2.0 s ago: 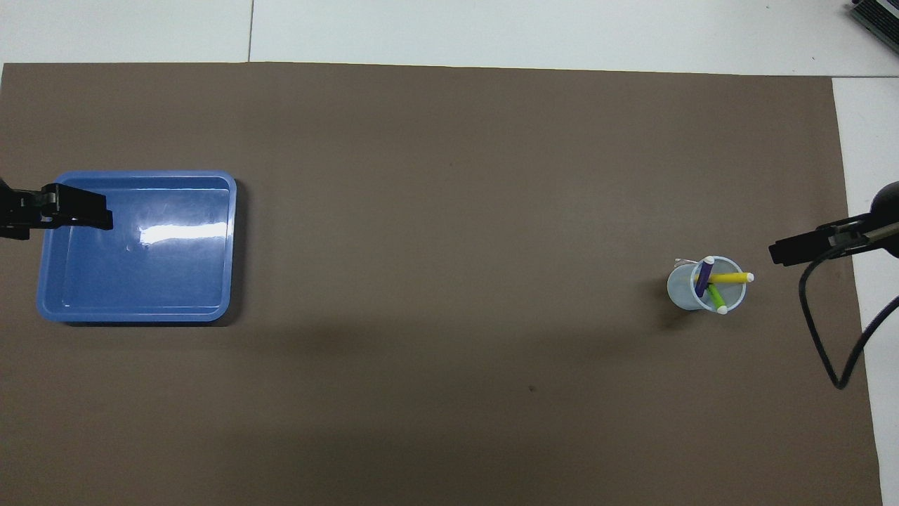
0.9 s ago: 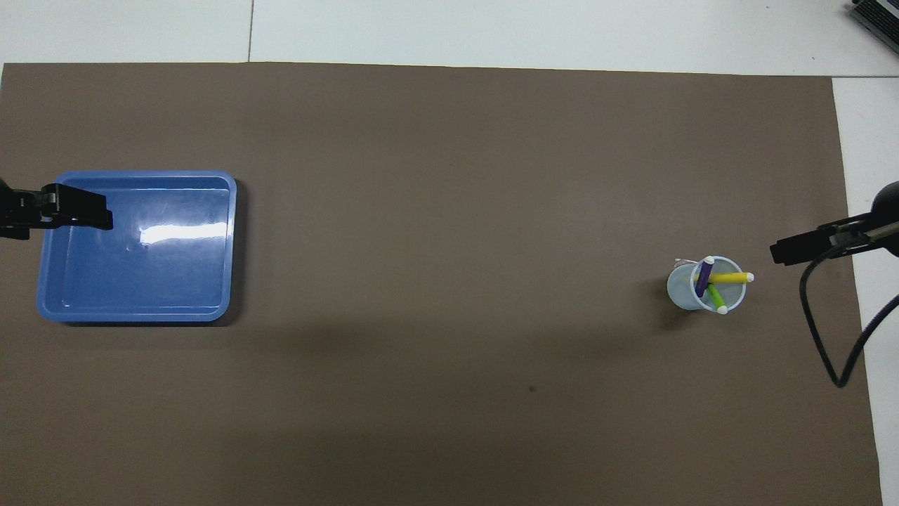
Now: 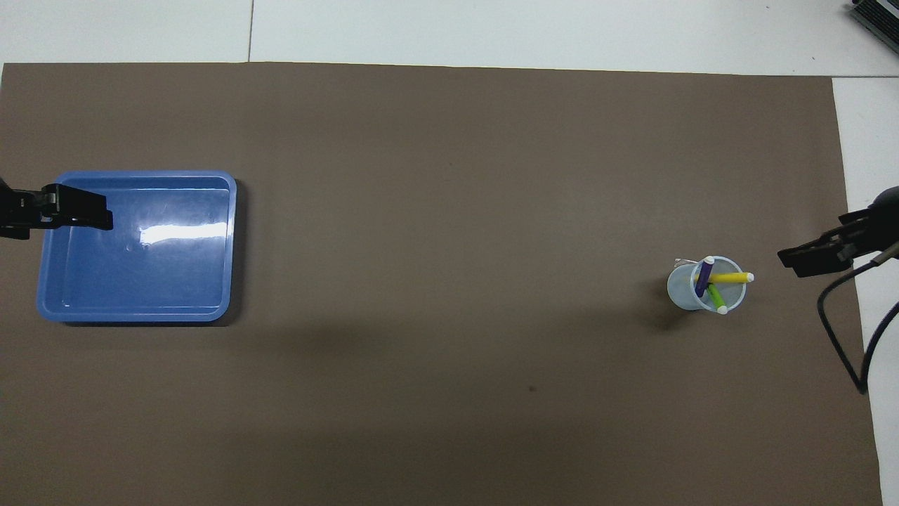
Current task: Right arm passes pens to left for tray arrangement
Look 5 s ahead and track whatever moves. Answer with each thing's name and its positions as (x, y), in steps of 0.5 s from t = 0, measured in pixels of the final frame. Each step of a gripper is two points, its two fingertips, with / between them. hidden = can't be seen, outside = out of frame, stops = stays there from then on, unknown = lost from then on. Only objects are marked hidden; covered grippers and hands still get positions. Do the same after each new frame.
yellow pen: (719, 280) (719, 280) (719, 280) (719, 280) (719, 280) (722, 278) (744, 275) (721, 273) (604, 271) (507, 269) (459, 271)
robot's left gripper: (102, 219)/(23, 229) (103, 220)/(24, 230) (115, 226)/(37, 235) (118, 226)/(41, 235) (184, 283)/(115, 289) (232, 319)/(172, 338) (274, 323)/(233, 360) (296, 288)/(275, 345) (313, 260)/(312, 327) (360, 251)/(370, 319) (394, 257)/(401, 325)
robot's right gripper: (844, 222)/(787, 258) (804, 232)/(776, 286) (755, 251)/(750, 288) (740, 257)/(739, 286) (743, 259)/(743, 287) (740, 270)/(740, 280) (762, 268)/(761, 278) (785, 276)/(783, 287) (628, 271)/(621, 279) (532, 285)/(522, 288) (480, 287)/(469, 288)

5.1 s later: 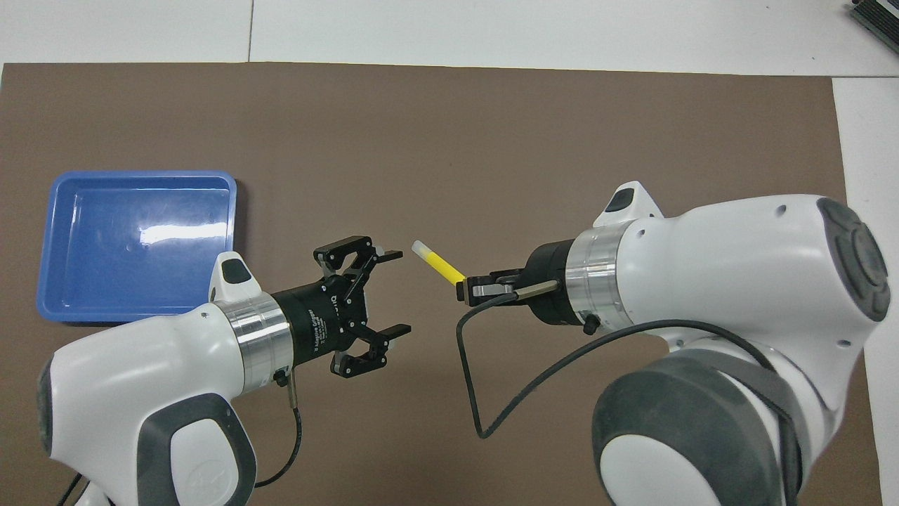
yellow pen: (448, 271) (427, 284) (427, 284) (427, 283) (428, 290) (427, 297) (423, 298) (378, 307) (305, 306) (222, 296) (183, 275)
robot's left gripper: (396, 253)/(405, 322) (419, 247)/(431, 317) (444, 264)/(450, 331) (440, 266)/(442, 323) (443, 274)/(443, 305) (444, 284)/(443, 299) (442, 286)/(441, 300) (409, 307)/(403, 318) (317, 316)/(307, 322) (223, 310)/(211, 311) (186, 289)/(175, 289)
robot's right gripper: (472, 291)/(461, 292) (453, 305)/(441, 307) (452, 301)/(441, 303) (451, 301)/(440, 303) (452, 304)/(441, 307) (454, 304)/(443, 307) (459, 302)/(439, 306) (546, 264)/(489, 283) (646, 242)/(600, 276) (698, 256)/(671, 277) (710, 258)/(688, 274)

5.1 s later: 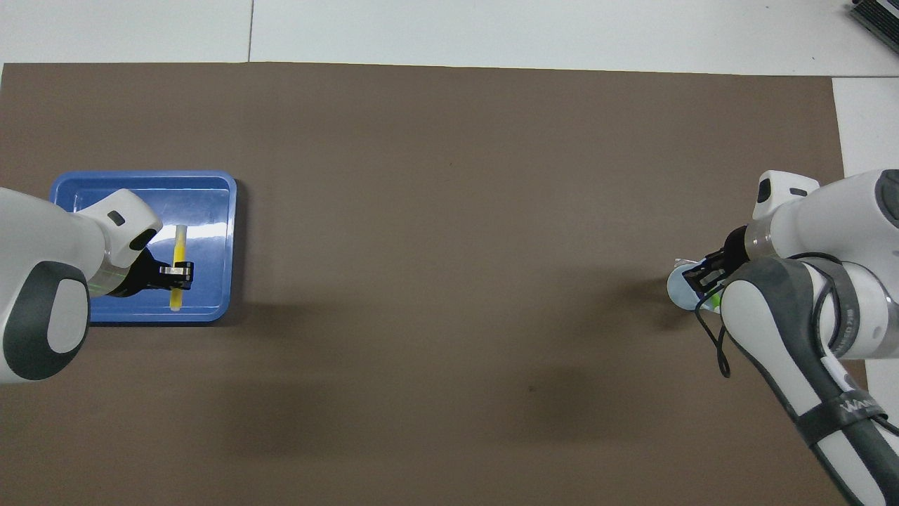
yellow pen: (178, 268) (186, 252) (190, 244) (193, 243) (195, 243) (195, 243) (195, 243) (195, 243) (195, 243) hidden hidden
purple pen: (700, 290) (700, 288) (712, 283) (743, 268) (665, 254) (554, 244) (461, 236) (412, 235) (386, 243) stops
robot's left gripper: (185, 281)/(174, 282) (191, 261)/(181, 262) (195, 257)/(185, 257) (198, 253)/(183, 254) (219, 245)/(172, 257) (216, 213)/(174, 240) (237, 183)/(214, 235) (286, 168)/(283, 229) (345, 178)/(347, 243) (366, 209)/(374, 272) (369, 218)/(380, 279)
robot's right gripper: (709, 261)/(687, 276) (706, 267)/(690, 278) (709, 266)/(701, 272) (766, 243)/(756, 250) (684, 224)/(673, 227) (571, 216)/(560, 213) (490, 221)/(480, 216) (443, 224)/(434, 217) (413, 249)/(405, 242) stops

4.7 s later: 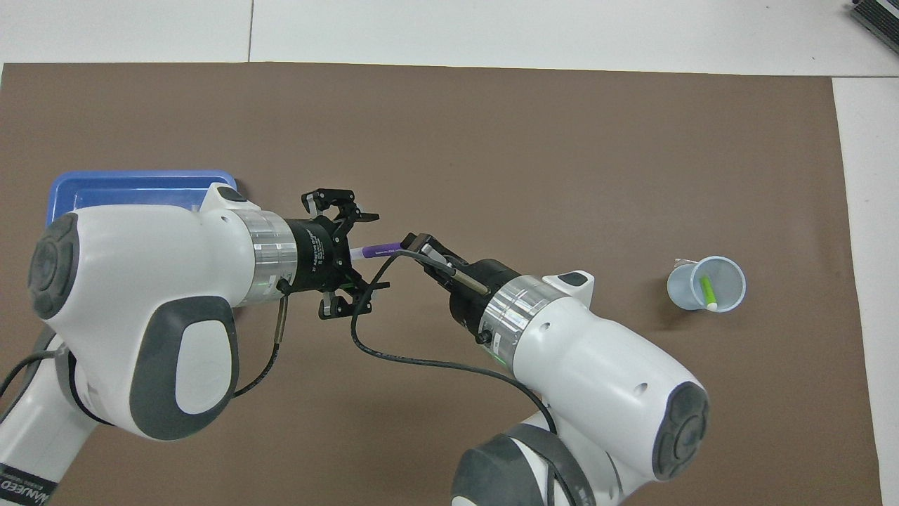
purple pen: (384, 250) (384, 250) (384, 250) (383, 251) (380, 254) (362, 283) (266, 311) (162, 307) (134, 283) (140, 265) (144, 259)
robot's left gripper: (372, 217)/(382, 280) (369, 214)/(381, 274) (380, 219)/(391, 273) (387, 238)/(391, 255) (385, 245)/(387, 257) (378, 268)/(376, 280) (275, 297)/(265, 303) (168, 300)/(156, 301) (142, 277)/(131, 278) (147, 261)/(136, 262) (153, 250)/(144, 251)
robot's right gripper: (415, 248)/(407, 241) (415, 248)/(407, 241) (415, 248)/(407, 241) (416, 248)/(408, 241) (413, 251)/(405, 245) (433, 265)/(400, 235) (496, 280)/(446, 264) (612, 279)/(558, 274) (724, 288)/(672, 275) (739, 312)/(696, 294) (730, 310)/(693, 294)

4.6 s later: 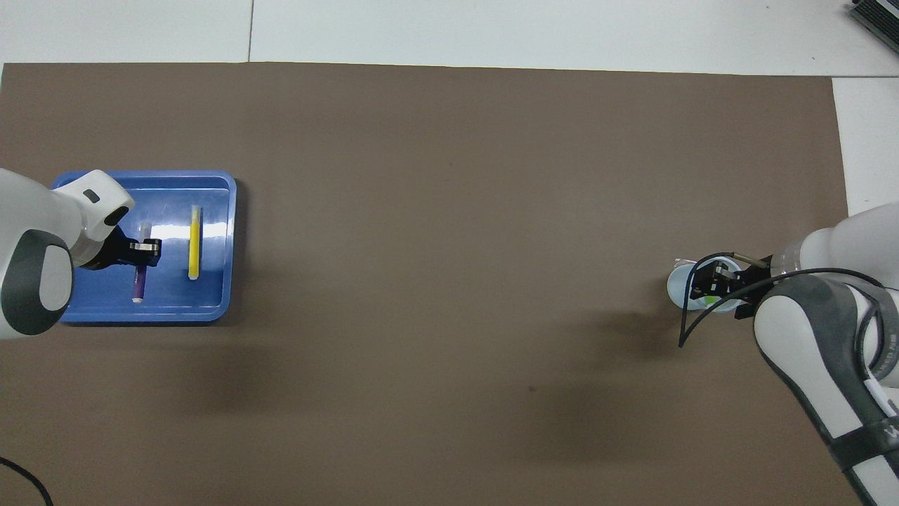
green pen: (707, 288) (706, 288) (705, 287) (704, 287) (704, 285) (733, 266) (653, 259) (568, 263) (509, 244) (451, 244) (433, 243)
robot's left gripper: (150, 259)/(140, 259) (152, 250)/(142, 250) (156, 245)/(146, 245) (169, 246)/(137, 249) (162, 232)/(127, 238) (180, 201)/(132, 228) (202, 169)/(168, 220) (276, 172)/(244, 232) (345, 183)/(319, 248) (404, 184)/(386, 252) (427, 214)/(411, 273)
robot's right gripper: (735, 312)/(693, 294) (728, 310)/(694, 295) (722, 316)/(695, 304) (713, 312)/(704, 308) (718, 312)/(708, 310) (765, 294)/(753, 296) (691, 282)/(680, 288) (595, 286)/(586, 296) (545, 255)/(538, 266) (482, 258)/(476, 269) (467, 255)/(461, 266)

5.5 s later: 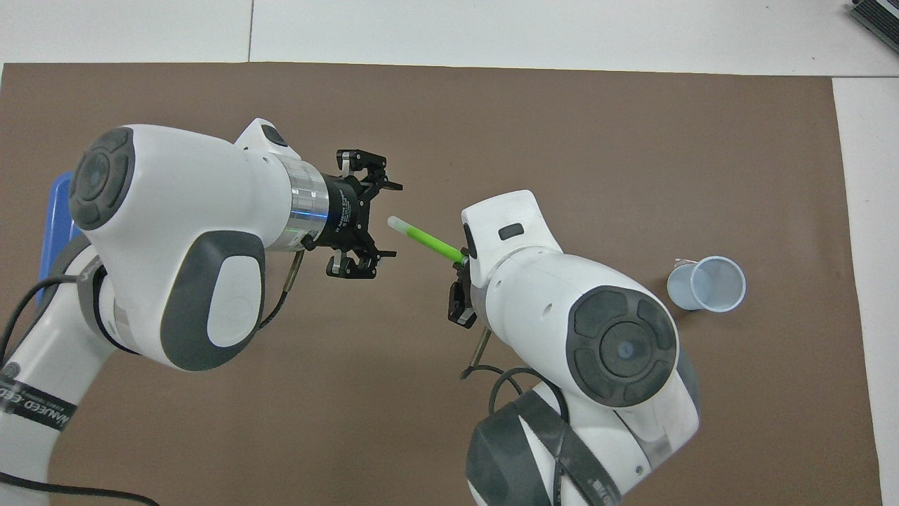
green pen: (433, 243) (433, 243) (433, 243) (434, 242) (434, 243) (432, 252) (407, 261) (301, 263) (195, 265) (106, 264) (87, 254)
robot's left gripper: (395, 187)/(390, 248) (399, 188)/(397, 248) (419, 194)/(418, 253) (426, 204)/(425, 251) (435, 228)/(434, 245) (432, 236)/(431, 250) (420, 249)/(416, 261) (295, 261)/(286, 269) (197, 264)/(185, 268) (115, 263)/(103, 264) (92, 253)/(80, 253)
robot's right gripper: (467, 254)/(461, 265) (467, 254)/(461, 264) (467, 253)/(462, 264) (468, 252)/(463, 263) (469, 251)/(463, 262) (466, 256)/(460, 267) (479, 238)/(451, 279) (590, 200)/(543, 245) (677, 219)/(626, 254) (782, 254)/(728, 278) (836, 265)/(775, 288)

